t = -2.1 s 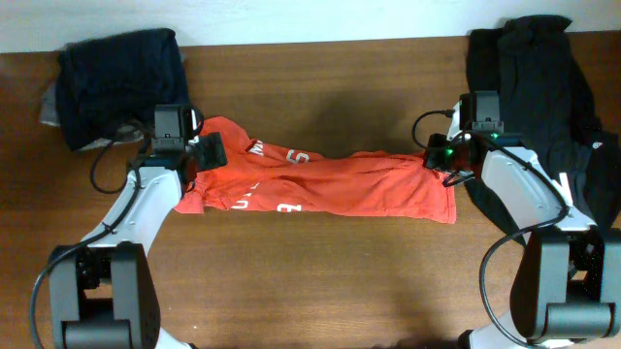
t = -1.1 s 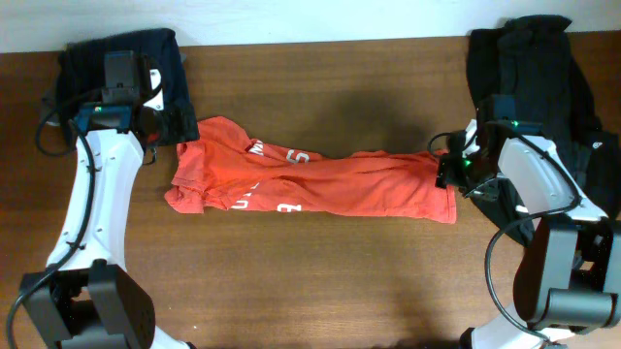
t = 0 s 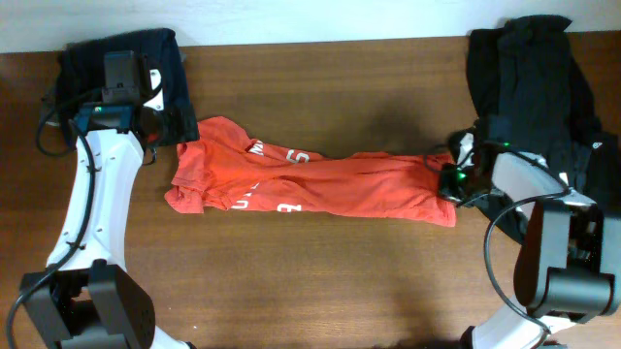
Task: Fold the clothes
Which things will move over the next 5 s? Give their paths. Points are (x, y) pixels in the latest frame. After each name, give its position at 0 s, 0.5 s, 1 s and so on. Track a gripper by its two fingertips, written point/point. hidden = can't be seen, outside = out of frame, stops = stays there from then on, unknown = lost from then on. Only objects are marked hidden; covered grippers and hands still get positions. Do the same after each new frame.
robot's left gripper: (138, 133)/(188, 125) (140, 136)/(189, 128) (141, 138)/(190, 130) (141, 138)/(190, 130) (141, 138)/(190, 130) (141, 138)/(190, 130) (141, 138)/(190, 130) (142, 139)/(190, 131) (143, 140)/(191, 132) (146, 143)/(194, 136) (146, 144)/(194, 136)
robot's right gripper: (439, 193)/(446, 196) (479, 169)/(485, 172) (450, 176)/(464, 182) (436, 191)/(458, 199) (419, 190)/(434, 196) (436, 198)/(436, 199) (461, 173)/(462, 173) (389, 172)/(390, 172) (333, 173)/(348, 170) (326, 177)/(354, 171) (338, 184)/(347, 184)

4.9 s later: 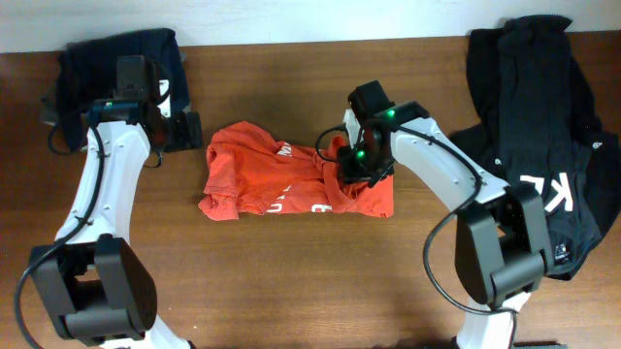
red T-shirt with white lettering: (293, 176) (293, 176) (293, 176) (293, 176) (293, 176) (293, 176) (268, 176) (268, 174) (278, 173) (303, 173) (310, 174)
robot's left gripper: (146, 144)/(194, 136) (146, 143)/(194, 136) (155, 144)/(202, 137) (186, 161)/(227, 157) (210, 173)/(245, 169) (238, 171)/(238, 171) (206, 172)/(207, 172) (212, 159)/(213, 159) (268, 145)/(269, 145) (303, 142)/(303, 143) (312, 145)/(313, 145)
robot's right gripper: (338, 180)/(354, 179) (299, 190)/(305, 188) (308, 161)/(334, 158) (337, 146)/(367, 144) (343, 147)/(374, 145) (351, 147)/(381, 146) (353, 150)/(382, 148) (354, 149)/(384, 147) (376, 140)/(405, 142) (396, 134)/(425, 138) (398, 136)/(426, 141)

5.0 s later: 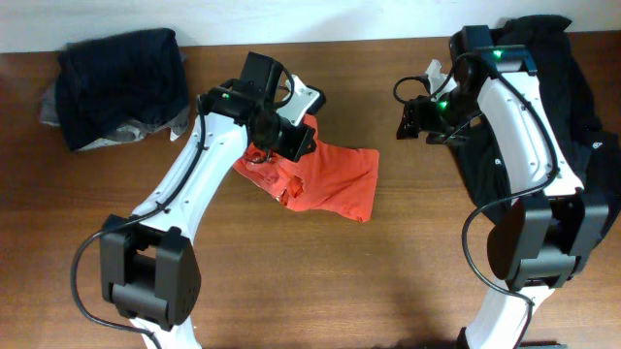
red T-shirt with white lettering: (310, 174) (299, 171) (294, 172) (290, 174) (288, 174) (291, 174) (295, 175) (275, 170) (255, 166) (254, 164) (283, 167)
robot's left gripper: (312, 145)/(313, 145) (268, 141)/(269, 141) (230, 157)/(236, 156) (215, 160)/(237, 158) (203, 154)/(231, 151) (206, 156)/(242, 153) (243, 155)/(249, 155) (228, 156)/(229, 156) (182, 163)/(183, 163) (213, 119)/(215, 119) (286, 126)/(288, 126)
robot's right gripper: (398, 136)/(426, 141) (396, 137)/(424, 141) (396, 137)/(424, 141) (396, 137)/(424, 141) (396, 137)/(424, 141) (396, 137)/(424, 141) (396, 137)/(424, 141) (395, 137)/(423, 141) (387, 137)/(415, 140) stops

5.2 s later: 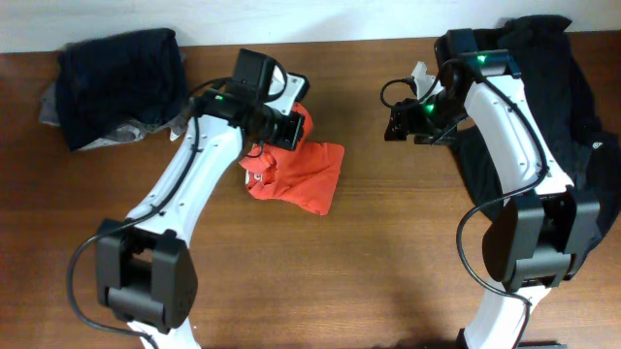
red T-shirt with white lettering: (294, 169) (298, 173) (296, 168) (296, 168) (296, 168) (297, 168) (298, 167) (315, 161) (321, 164) (324, 167) (325, 170)
robot's left gripper: (299, 131)/(301, 132) (298, 132)/(336, 145) (234, 68)/(276, 73) (181, 73)/(225, 71) (179, 73)/(224, 72) (177, 74)/(222, 72) (177, 76)/(222, 74) (177, 76)/(222, 75) (163, 77)/(210, 75) (118, 84)/(166, 76) (118, 83)/(167, 76)
robot's right gripper: (385, 138)/(413, 141) (389, 132)/(415, 137) (380, 130)/(405, 133) (313, 139)/(339, 134) (315, 145)/(334, 142) (309, 152)/(327, 149) (328, 149)/(328, 149) (370, 127)/(379, 127) (344, 137)/(375, 136) (307, 162)/(327, 162) (317, 165)/(320, 165)

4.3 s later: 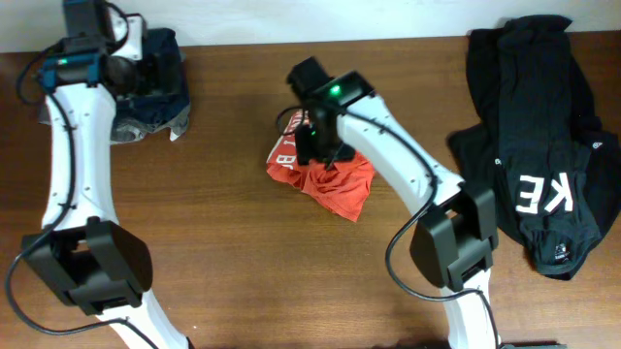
red T-shirt with white lettering: (324, 166) (325, 169) (326, 172) (328, 174) (328, 174) (328, 174) (335, 173) (349, 169) stops
robot's left gripper: (130, 81)/(178, 75) (118, 83)/(167, 76) (119, 84)/(167, 77) (117, 84)/(166, 78) (117, 84)/(166, 78) (117, 86)/(166, 79) (118, 87)/(166, 80) (118, 87)/(167, 81) (203, 89)/(244, 96) (348, 133)/(376, 167) (361, 160)/(385, 195)
robot's right gripper: (305, 160)/(332, 158) (310, 164)/(326, 165) (335, 185)/(335, 185) (357, 195)/(368, 195) (327, 149)/(354, 150) (316, 151)/(340, 152) (348, 153)/(349, 153) (365, 157)/(398, 162) (411, 128)/(446, 143) (474, 127)/(507, 150) (477, 127)/(511, 149)

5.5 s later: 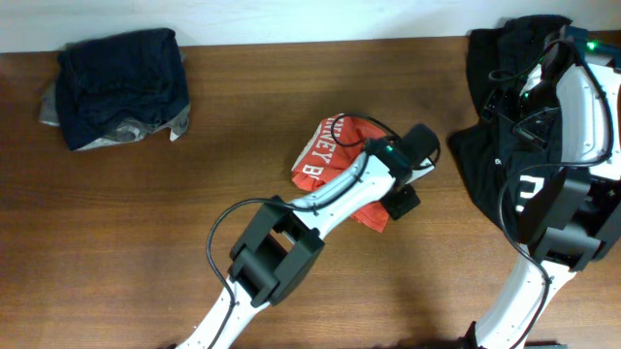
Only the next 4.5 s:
red T-shirt with white lettering: (349, 169) (349, 166) (323, 143) (295, 107) (258, 64) (163, 37) (73, 39) (72, 54) (60, 57) (20, 55)
robot's left gripper: (374, 169)/(400, 203) (381, 173)/(384, 177) (344, 156)/(346, 160) (309, 83)/(311, 86) (260, 43)/(264, 47) (160, 6)/(164, 9) (38, 4)/(44, 7) (74, 17)/(79, 22) (33, 25)/(38, 29) outside
robot's right gripper: (477, 126)/(511, 147) (477, 126)/(512, 146) (477, 126)/(511, 146) (476, 125)/(511, 146) (477, 123)/(511, 143) (473, 123)/(508, 142) (446, 122)/(481, 138) (433, 128)/(469, 142) stops

